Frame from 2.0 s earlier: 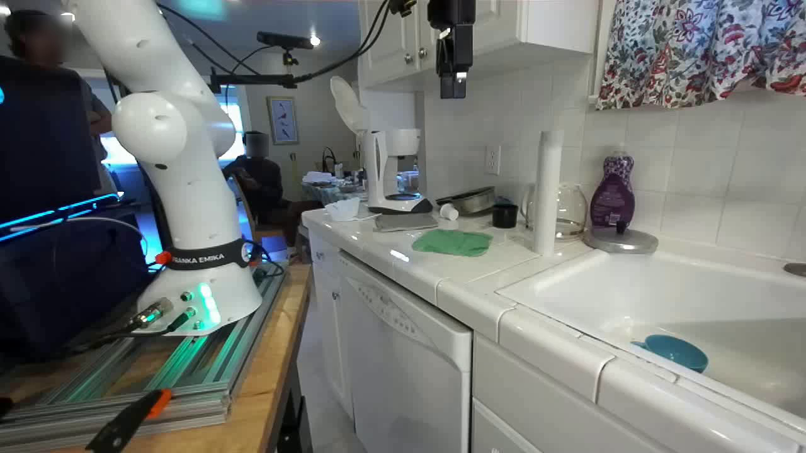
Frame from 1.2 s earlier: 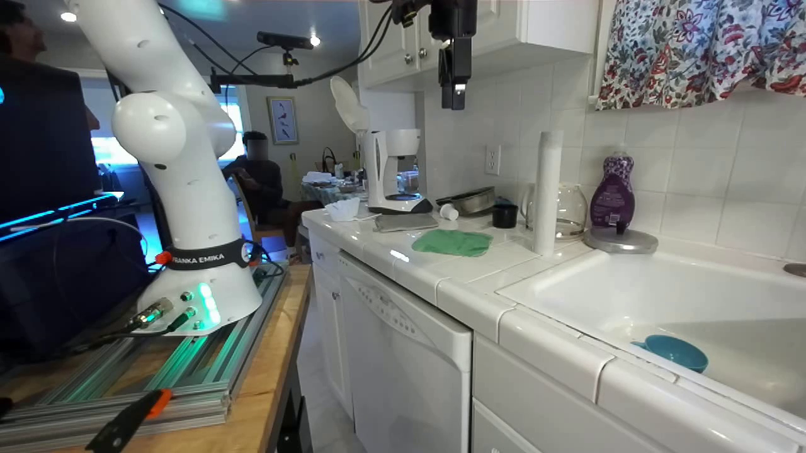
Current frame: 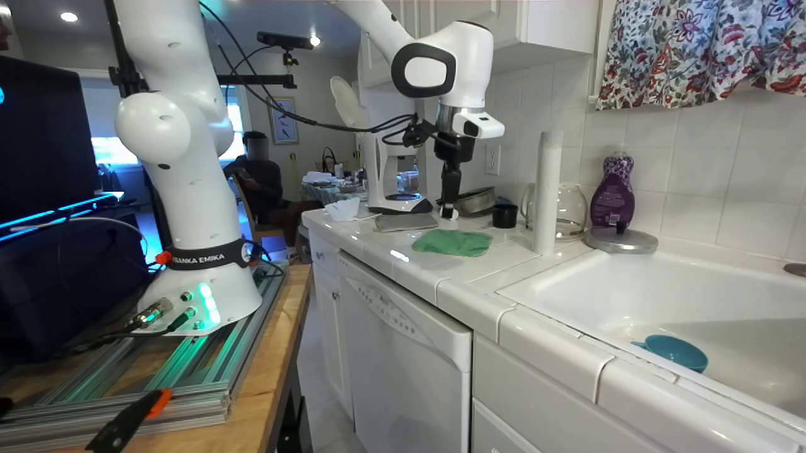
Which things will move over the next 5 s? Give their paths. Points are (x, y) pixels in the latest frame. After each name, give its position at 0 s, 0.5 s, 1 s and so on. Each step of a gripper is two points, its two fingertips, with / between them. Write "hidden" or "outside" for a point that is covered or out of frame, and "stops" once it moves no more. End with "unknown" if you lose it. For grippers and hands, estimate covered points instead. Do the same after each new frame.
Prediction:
gripper: (447, 217)/(446, 202) (453, 232)/(452, 216) (469, 258)/(466, 241) (472, 254)/(468, 237) (468, 248)/(472, 231) (469, 257)/(471, 240) (473, 260)/(474, 249) (475, 254)/(475, 253) (480, 246)/(480, 246) (485, 232)/(485, 231) (485, 225)/(484, 225)

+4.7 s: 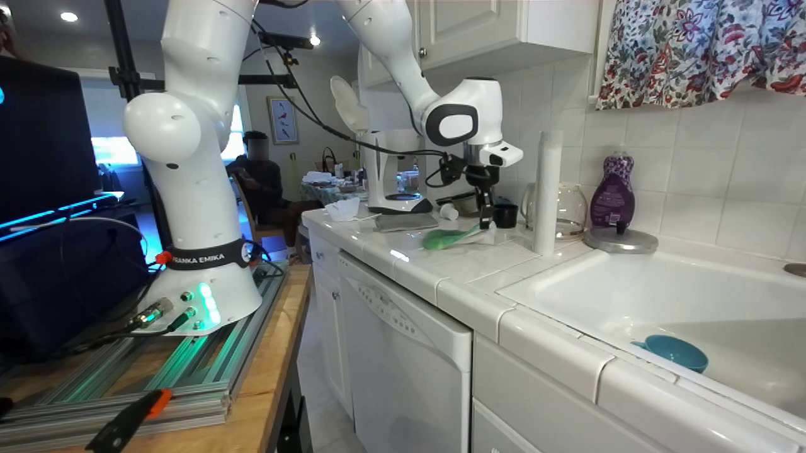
gripper: (485, 228)/(485, 228) (484, 226)/(484, 225) (484, 233)/(483, 232) (487, 233)/(481, 223) (486, 225)/(478, 209) (485, 229)/(478, 215) (484, 234)/(481, 228) (484, 233)/(483, 233) (479, 225)/(478, 224) stops

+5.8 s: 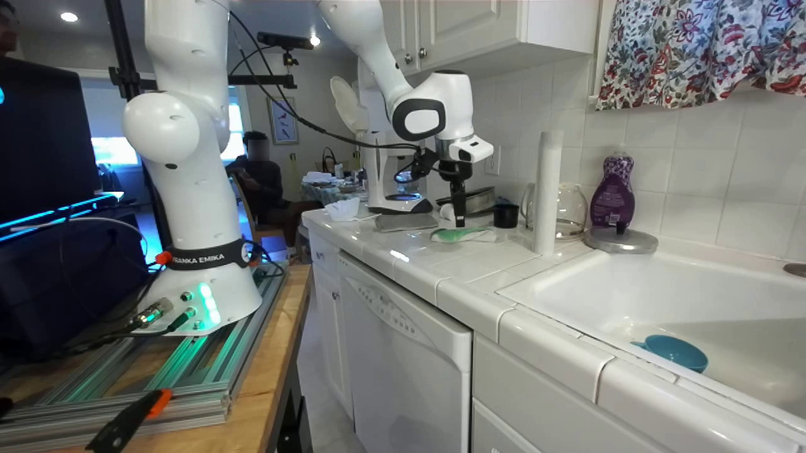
gripper: (461, 226)/(459, 211) (443, 238)/(439, 223) (451, 240)/(446, 223) (449, 235)/(448, 225) (447, 232)/(447, 227) (445, 239)/(445, 224) (444, 244)/(444, 232) (445, 240)/(445, 239) (446, 232)/(445, 232) (449, 219)/(448, 218) (445, 224)/(444, 223)

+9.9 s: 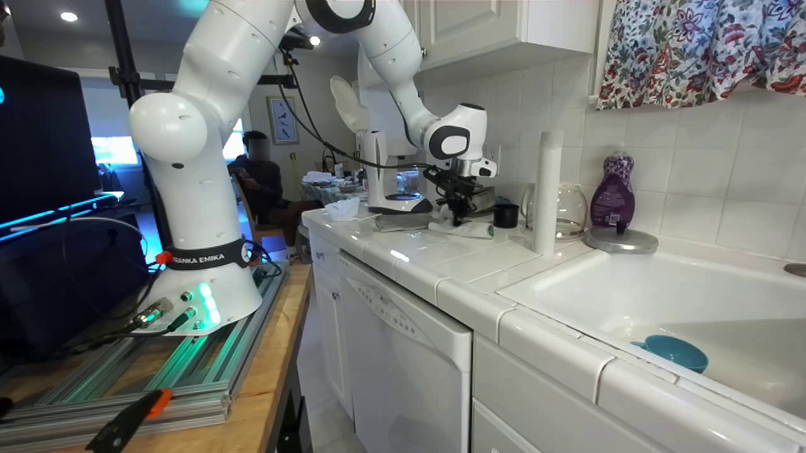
green and white cloth: (461, 228) (461, 231) (466, 237) (471, 242) stops
gripper: (457, 226)/(457, 226) (462, 230)/(462, 230) (474, 243)/(474, 243) (463, 245)/(463, 245) (464, 220)/(464, 220) (490, 220)/(490, 220) (496, 236)/(495, 231) (492, 229)/(498, 215) (494, 230)/(506, 212) (494, 221)/(514, 207) (494, 230)/(513, 220)

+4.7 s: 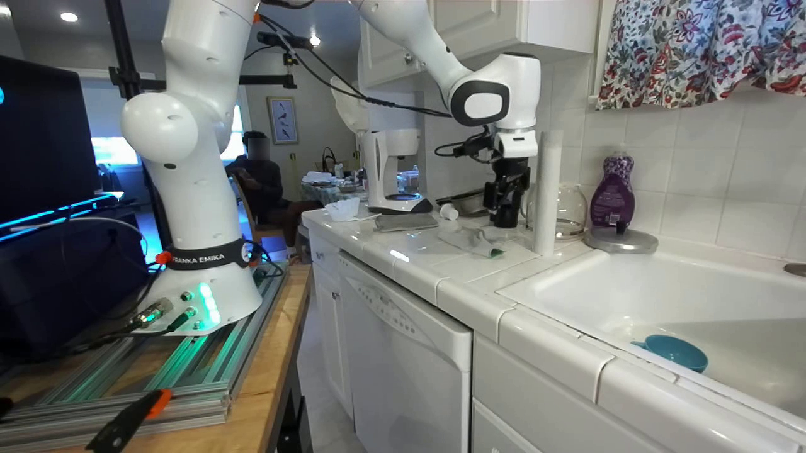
gripper: (495, 222)/(515, 210) (491, 233)/(510, 223) (490, 238)/(505, 232) (490, 240)/(510, 231) (492, 240)/(506, 233) (498, 246)/(510, 240) (505, 245)/(508, 244) (508, 243)/(508, 242) (518, 226)/(519, 226) (514, 230)/(518, 227) (483, 224)/(494, 214)

